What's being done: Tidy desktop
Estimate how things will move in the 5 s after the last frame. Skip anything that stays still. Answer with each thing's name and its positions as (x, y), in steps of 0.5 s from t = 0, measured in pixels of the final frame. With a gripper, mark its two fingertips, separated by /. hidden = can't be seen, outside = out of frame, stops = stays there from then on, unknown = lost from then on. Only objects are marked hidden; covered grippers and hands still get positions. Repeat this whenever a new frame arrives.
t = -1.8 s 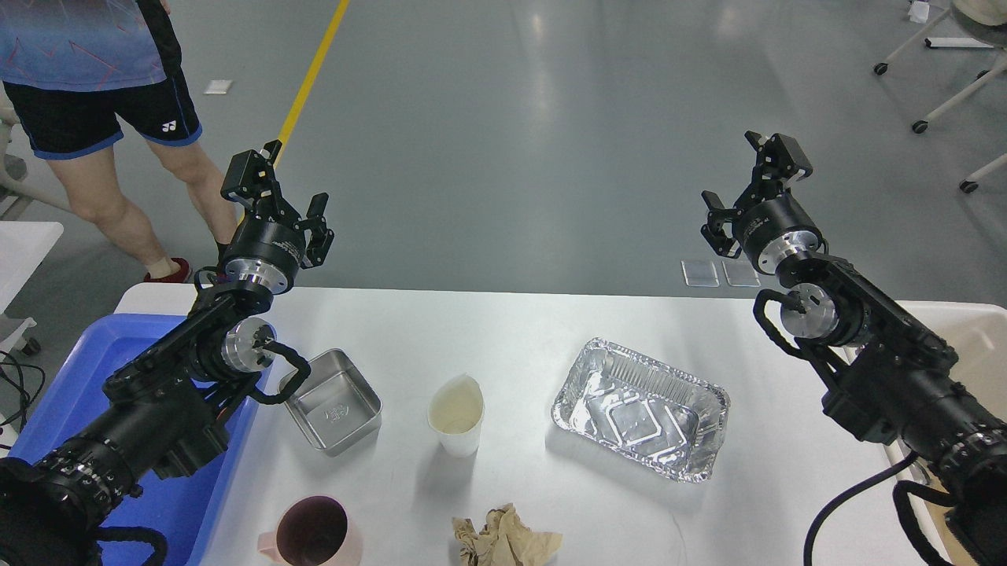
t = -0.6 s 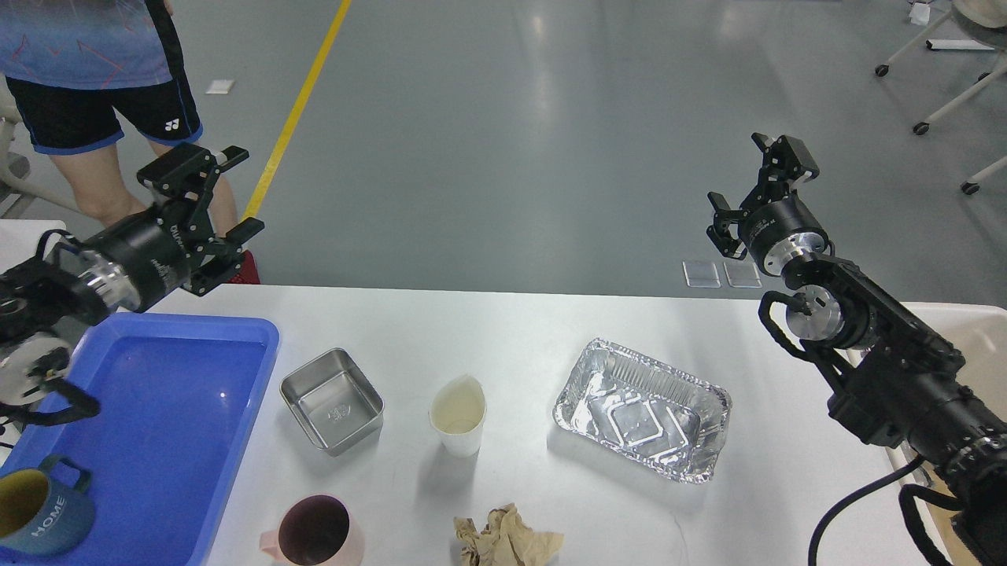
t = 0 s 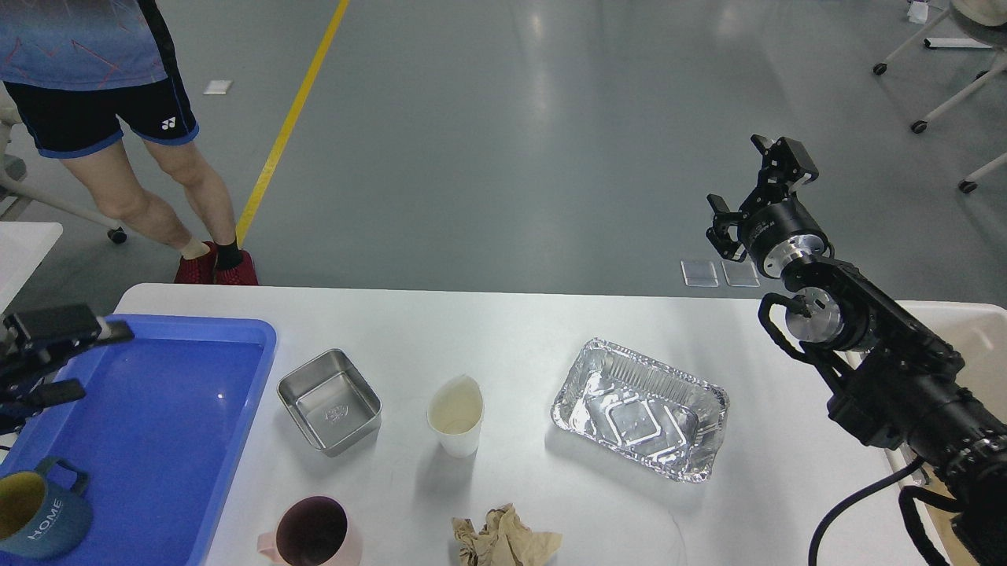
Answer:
pink mug: (315, 536) (315, 536) (315, 536) (315, 536) (315, 536) (316, 535) (317, 535) (319, 532) (261, 491) (189, 441) (83, 393)
robot's left gripper: (121, 352)/(71, 400) (70, 422)/(0, 460) (186, 488)/(133, 520) (252, 524)/(205, 559) (286, 537)/outside (303, 515)/(265, 554) (311, 535)/(285, 563) (296, 547)/(291, 553) (287, 547)/(287, 547) (185, 472)/(184, 472) (7, 390)/(6, 391)
robot's right gripper: (752, 134)/(713, 188) (752, 135)/(713, 188) (748, 139)/(708, 193) (745, 139)/(706, 193) (748, 143)/(709, 196) (748, 147)/(709, 200) stops

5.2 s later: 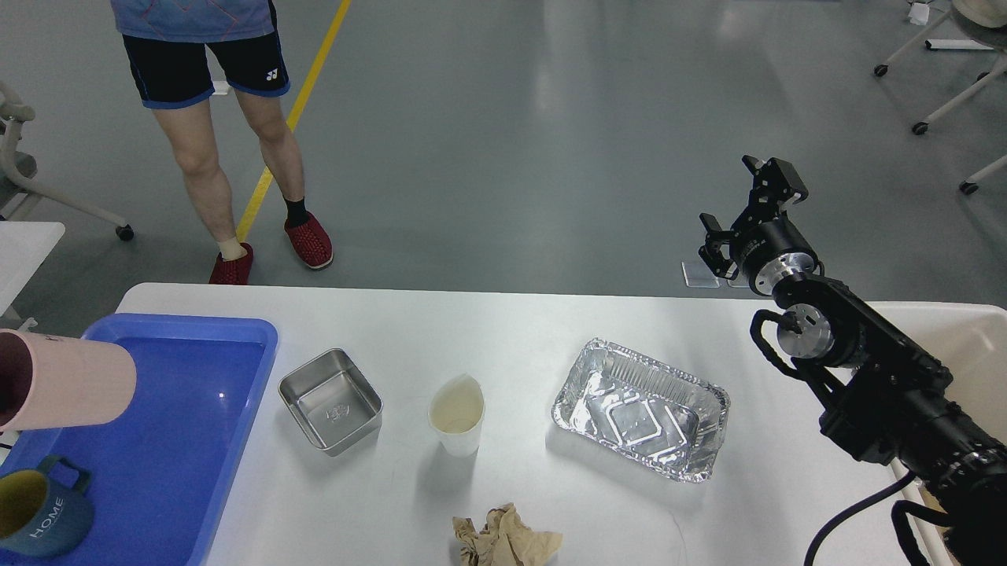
pink mug: (58, 380) (119, 465) (135, 505) (143, 504) stops
robot's left gripper: (1, 396)/(0, 397) (75, 480)/(73, 481) (92, 529)/(90, 531) (113, 515)/(78, 540) (108, 497)/(66, 527) (20, 345)/outside (22, 332)/outside (210, 360)/(176, 385) (294, 398)/(265, 422) (303, 406)/(278, 428) (315, 420)/(308, 425)

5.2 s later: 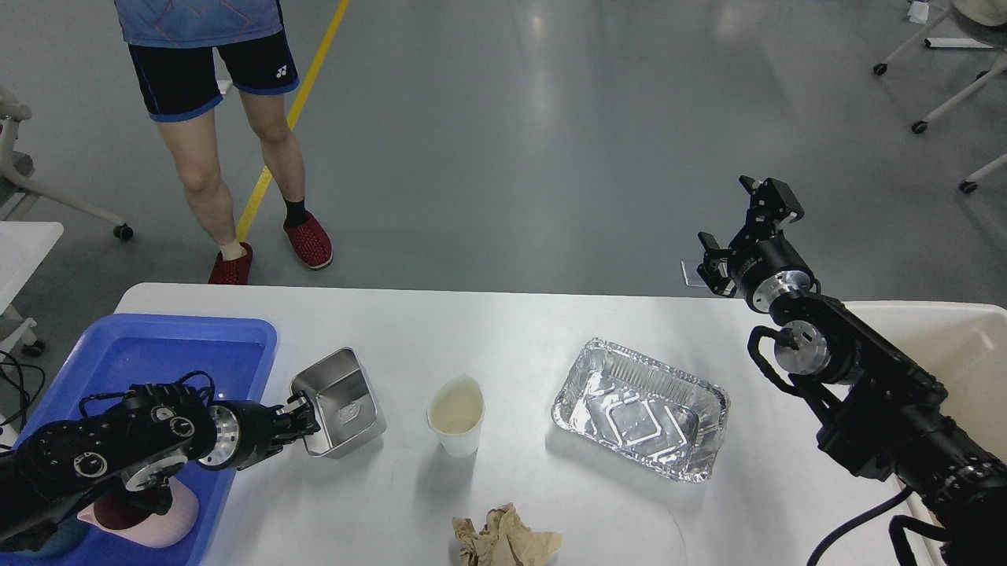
square steel container: (335, 402) (298, 385) (183, 339) (69, 305) (97, 309) (152, 366) (165, 382) stops
robot's left gripper: (312, 424)/(311, 425) (280, 420)/(280, 420) (168, 341)/(168, 341) (18, 333)/(18, 333) (66, 339)/(65, 340) (129, 391)/(127, 393) (147, 401)/(129, 418) (150, 390)/(125, 415) (156, 342)/(128, 366) (157, 295)/(112, 330) (206, 247)/(175, 306)
robot's right gripper: (741, 175)/(703, 226) (743, 175)/(705, 226) (739, 174)/(701, 225) (732, 175)/(695, 226) (732, 183)/(695, 234) (732, 194)/(695, 244) stops

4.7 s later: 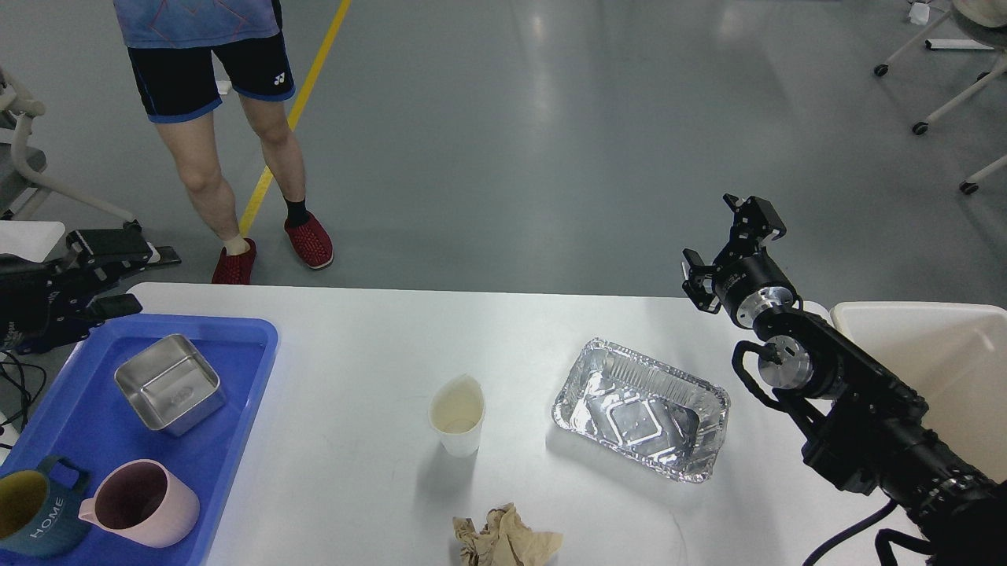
robot's left gripper: (177, 253)/(135, 303) (229, 214)/(214, 279) (261, 194)/(292, 255) (283, 242)/(324, 290) (282, 234)/(325, 281) (293, 227)/(338, 274) (299, 228)/(344, 275) (301, 232)/(346, 279) (298, 245)/(342, 291) stops
robot's right gripper: (725, 193)/(689, 243) (729, 195)/(693, 245) (732, 195)/(696, 245) (734, 192)/(698, 242) (740, 170)/(702, 223) (767, 262)/(771, 323) (860, 303)/(883, 367) (774, 381)/(811, 431) (725, 426)/(766, 469) (691, 423)/(727, 456) (679, 437)/(686, 443)

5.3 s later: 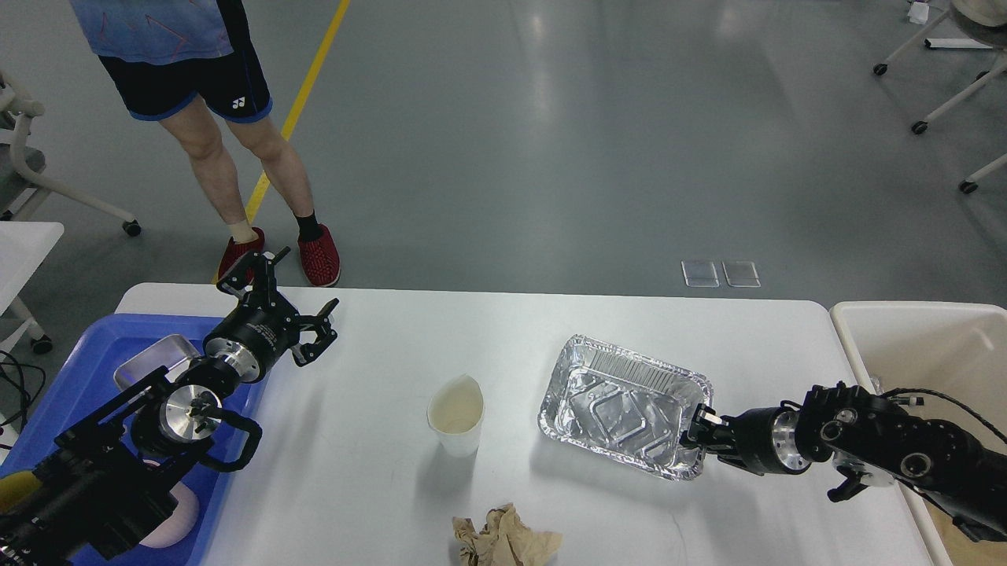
aluminium foil tray: (625, 407) (622, 374) (599, 348) (569, 338) (551, 339) (540, 321) (540, 327) (545, 330) (551, 329) stops
robot's left gripper: (291, 252)/(334, 298) (288, 265)/(331, 311) (287, 272)/(329, 317) (290, 276)/(332, 322) (308, 286)/(346, 333) (304, 286)/(341, 334) (294, 255)/(330, 309) (201, 321)/(206, 392) (119, 318)/(104, 393) (174, 342)/(150, 399) (360, 346)/(330, 384)
robot's right gripper: (681, 440)/(681, 440) (676, 398)/(676, 398) (666, 356)/(666, 356) (617, 348)/(617, 348) (616, 348)/(616, 348) (601, 350)/(601, 350) (602, 355)/(602, 355) (600, 358)/(600, 358) (598, 358)/(598, 358) (619, 362)/(619, 362) (620, 359)/(620, 359)

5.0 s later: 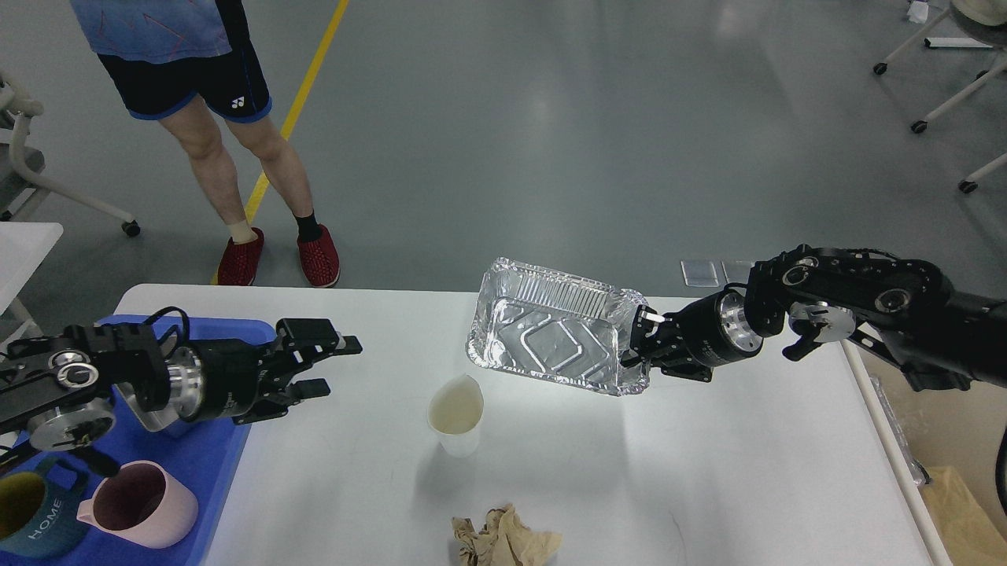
white paper cup: (456, 415) (456, 415) (456, 415) (456, 415) (456, 415) (438, 418) (395, 407) (243, 372) (128, 251) (264, 216) (415, 242)
robot's left gripper: (355, 345)/(325, 383) (412, 367)/(378, 401) (429, 383)/(394, 416) (454, 393)/(419, 426) (447, 412)/(422, 434) (431, 433)/(431, 433) (394, 429)/(394, 429) (219, 387)/(219, 387) (104, 281)/(104, 281) (259, 233)/(259, 233) (443, 278)/(442, 279)

